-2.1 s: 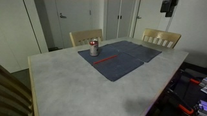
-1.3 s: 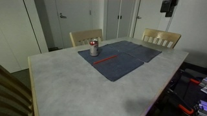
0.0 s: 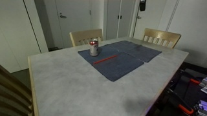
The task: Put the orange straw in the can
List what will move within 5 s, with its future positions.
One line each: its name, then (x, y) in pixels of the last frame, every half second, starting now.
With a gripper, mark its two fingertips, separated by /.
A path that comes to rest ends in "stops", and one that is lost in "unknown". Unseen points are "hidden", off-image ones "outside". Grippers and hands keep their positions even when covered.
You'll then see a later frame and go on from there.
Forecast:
gripper: (142, 11)/(142, 10) (137, 11)/(140, 14) (123, 13)/(130, 17) (117, 20)/(126, 23) (115, 22)/(124, 25) (107, 30)/(117, 33) (104, 38)/(113, 41) (105, 45)/(114, 47) (104, 46)/(113, 49) (105, 52)/(113, 55) (106, 54)/(113, 57)

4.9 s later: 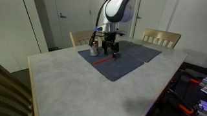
gripper: (106, 54)/(113, 57) (105, 56)/(113, 59) (105, 57)/(110, 60) (106, 58)/(107, 58) stops

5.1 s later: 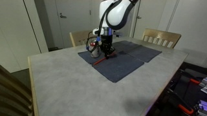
orange straw: (105, 59) (105, 58) (105, 56) (107, 55) (112, 54) (112, 51) (113, 51) (114, 50) (114, 48) (111, 48) (110, 51)
gripper: (106, 58)/(107, 58) (106, 57)/(107, 57) (106, 55)/(107, 56) (108, 55)/(109, 55) (112, 54)/(113, 55) (113, 52)/(113, 53) (113, 52)/(113, 53) (115, 51)/(115, 52) (115, 49)/(114, 50) (111, 49)/(111, 49) (110, 52)/(109, 52)

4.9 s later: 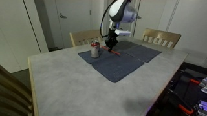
orange straw: (110, 50) (108, 53) (107, 53) stops
gripper: (110, 51)/(109, 51) (109, 54)/(108, 54) (107, 54)/(107, 54) (107, 54)/(106, 54) (108, 53)/(103, 54) (113, 48)/(105, 50) (113, 46)/(106, 48) (113, 46)/(106, 48) (113, 47)/(106, 49) (112, 48)/(105, 51) (110, 49)/(103, 52)

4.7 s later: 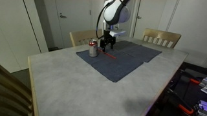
orange straw: (106, 53) (106, 54) (106, 54) (106, 54) (107, 54) (107, 54) (108, 54) (109, 54) (111, 53) (112, 52) (114, 52)
gripper: (111, 49)/(104, 52) (110, 50)/(103, 53) (108, 51)/(104, 53) (107, 52)/(104, 53) (105, 53)/(104, 53) (105, 53)/(104, 53) (105, 53)/(105, 53) (107, 53)/(106, 53) (109, 52)/(109, 53) (110, 51)/(109, 51) (112, 52)/(112, 53)

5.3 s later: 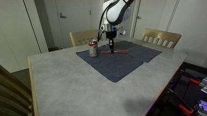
orange straw: (114, 52) (113, 51) (117, 51) (118, 52) (118, 53) (117, 55) (119, 57) stops
gripper: (112, 52)/(112, 52) (111, 51)/(111, 51) (115, 51)/(115, 51) (117, 52)/(117, 52) (116, 53)/(116, 53) (115, 55)/(116, 55) (117, 57)/(118, 57) (118, 57)/(118, 58) (119, 58)/(120, 58) (119, 58)/(119, 58) (118, 56)/(118, 56)

